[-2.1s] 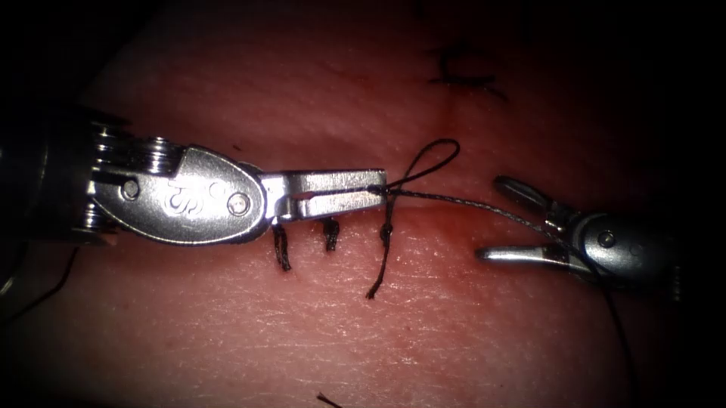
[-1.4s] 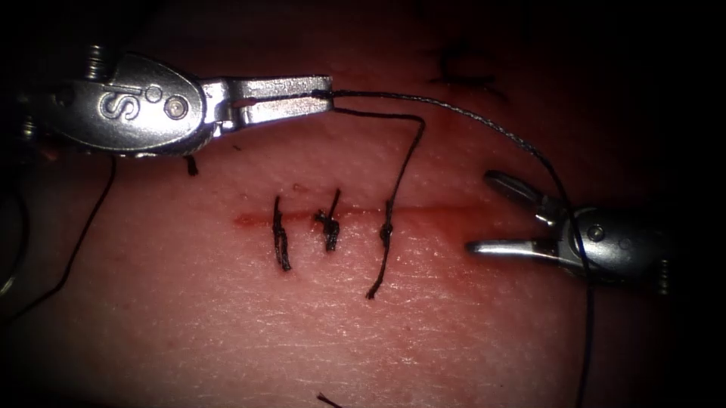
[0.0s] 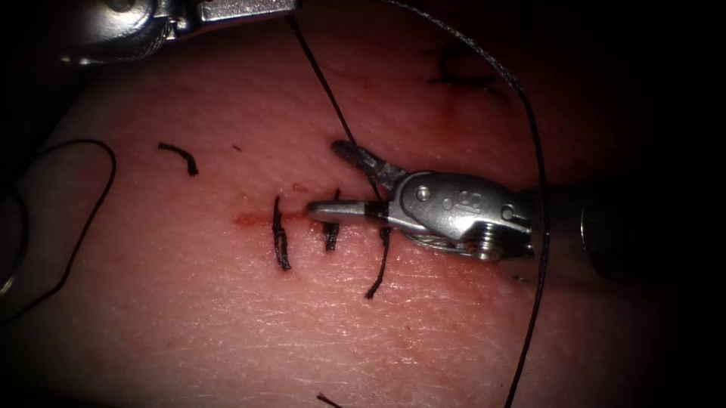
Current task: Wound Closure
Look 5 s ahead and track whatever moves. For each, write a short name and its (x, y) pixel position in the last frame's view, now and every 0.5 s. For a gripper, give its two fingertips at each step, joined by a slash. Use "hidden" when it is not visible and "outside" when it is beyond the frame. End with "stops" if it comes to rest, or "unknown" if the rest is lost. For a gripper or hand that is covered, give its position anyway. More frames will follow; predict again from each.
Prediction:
long black suture thread: (482, 147) (483, 147) (485, 146) (483, 147) (481, 144) (480, 141) (479, 138) (479, 138) (485, 138) (501, 137) (516, 136)
left gripper: (294, 0)/(296, 5) (295, 0)/(298, 4) (301, 0)/(303, 3) (296, 0)/(298, 6) (295, 0)/(297, 4) (294, 0)/(296, 2) (292, 0)/(295, 0) (291, 0)/(293, 0) (296, 0)/(299, 0) (312, 0)/(314, 0) (327, 0)/(329, 0)
right gripper: (334, 146)/(309, 209) (320, 153)/(295, 216) (323, 164)/(302, 214) (327, 178)/(322, 190) (334, 170)/(322, 201) (341, 163)/(322, 212) (342, 161)/(320, 218) (319, 176)/(309, 206) (338, 184)/(332, 205) (421, 179)/(409, 223) (504, 173)/(485, 240)

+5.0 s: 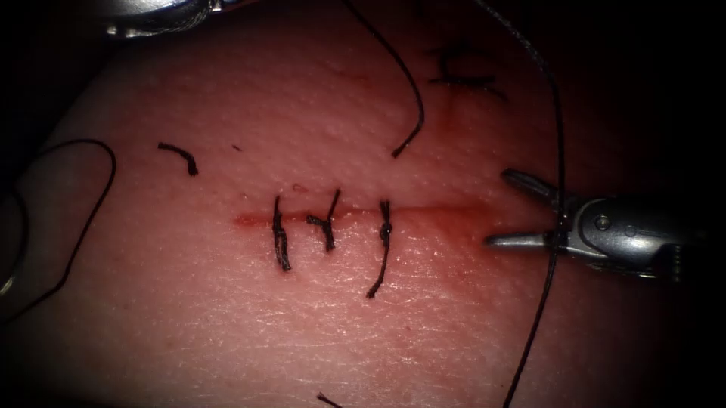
long black suture thread: (516, 136) (573, 170) (607, 170) (595, 170) (574, 180) (564, 178) (563, 173) (562, 170) stops
left gripper: (327, 0)/(329, 0) (445, 0)/(447, 0) (558, 7)/(559, 19) (577, 139)/(576, 152) (578, 209)/(578, 224) (557, 215)/(566, 266) (518, 212)/(539, 317) (400, 191)/(415, 310) (262, 166)/(268, 288) (226, 165)/(233, 291) (229, 194)/(238, 282)
right gripper: (504, 173)/(485, 240) (624, 172)/(606, 232) outside outside outside outside (709, 187)/(685, 253) (650, 184)/(627, 256) (575, 180)/(555, 261) (554, 186)/(538, 272) (539, 192)/(526, 279)

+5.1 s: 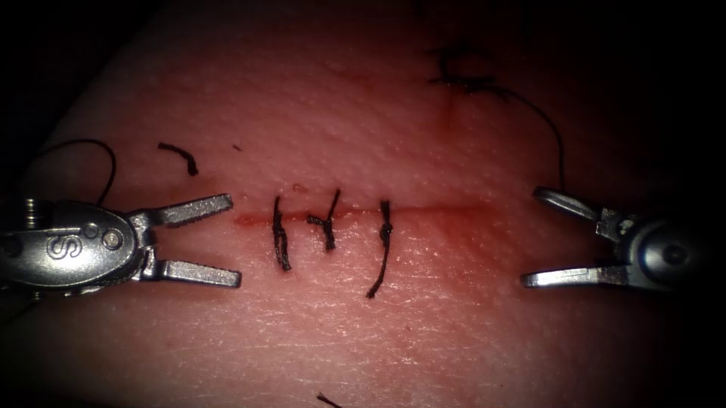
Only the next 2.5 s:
left gripper: (230, 201)/(239, 279) (310, 250)/(317, 308) (366, 257)/(371, 319) (376, 261)/(379, 315) (379, 268)/(380, 305) (383, 278)/(383, 297)
right gripper: (535, 193)/(523, 280) (534, 197)/(521, 284) (533, 204)/(519, 290) (530, 209)/(518, 295) stops

